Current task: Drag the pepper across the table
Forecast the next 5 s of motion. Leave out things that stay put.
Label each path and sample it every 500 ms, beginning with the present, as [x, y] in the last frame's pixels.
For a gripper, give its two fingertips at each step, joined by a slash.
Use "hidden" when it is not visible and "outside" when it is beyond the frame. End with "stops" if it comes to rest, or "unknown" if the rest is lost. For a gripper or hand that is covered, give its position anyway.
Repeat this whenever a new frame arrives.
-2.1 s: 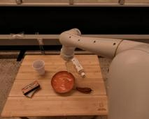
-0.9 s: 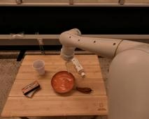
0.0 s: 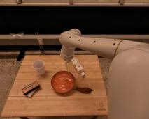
robot's right gripper: [68, 72]/[60, 60] [68, 72]/[60, 60] [69, 73]/[60, 61] [75, 81]/[67, 68] [83, 90]/[77, 76] [89, 95]/[86, 81] [91, 97]/[90, 82] [92, 98]/[92, 85] [93, 95]/[93, 90] [92, 92]/[92, 91] [94, 93]/[94, 92]

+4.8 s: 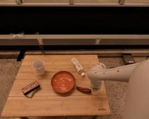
dark red chili pepper: [85, 91] [85, 91] [85, 91] [85, 91] [85, 91] [85, 91] [83, 90] [83, 90] [86, 91] [89, 92] [93, 95]
robot's right gripper: [93, 92]/[93, 91] [96, 94]/[96, 93] [95, 99]/[96, 89] [94, 99]/[95, 85] [93, 97]/[93, 83] [91, 96]/[92, 83] [90, 92]/[90, 88] [90, 90]/[90, 89] [94, 91]/[94, 91] [97, 94]/[97, 93] [100, 97]/[101, 96]

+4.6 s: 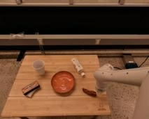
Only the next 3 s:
dark red chili pepper: [90, 93] [93, 95] [97, 97] [99, 99] [102, 100] stops
robot's right gripper: [97, 94]/[97, 93] [101, 98]/[101, 97] [104, 101]/[105, 99] [106, 107]/[109, 97] [107, 110]/[112, 96] [107, 110]/[112, 94] [107, 110]/[112, 94]

